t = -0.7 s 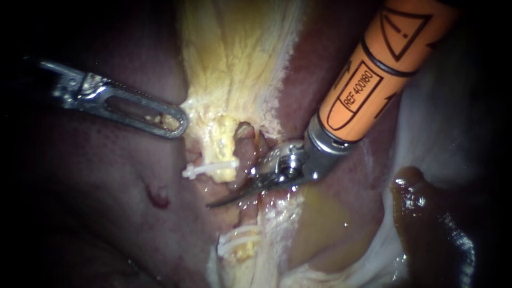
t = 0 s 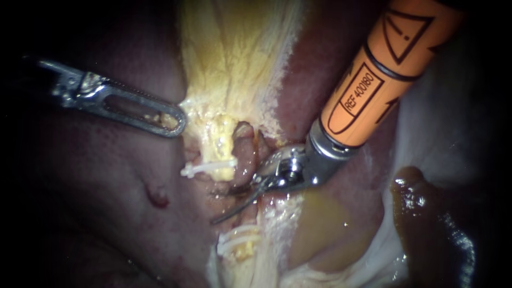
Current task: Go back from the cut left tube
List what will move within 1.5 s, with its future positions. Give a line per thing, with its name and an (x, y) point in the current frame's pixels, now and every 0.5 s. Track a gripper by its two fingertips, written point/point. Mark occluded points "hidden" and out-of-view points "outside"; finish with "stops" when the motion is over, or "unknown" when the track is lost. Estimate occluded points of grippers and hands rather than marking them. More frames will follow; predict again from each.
left gripper (forceps): (185, 125)/(183, 127) (184, 124)/(182, 127) (191, 123)/(189, 126) (209, 121)/(208, 123)
right gripper (scissors): (210, 193)/(212, 222) (255, 171)/(260, 210) (289, 155)/(296, 200) (306, 145)/(312, 192)

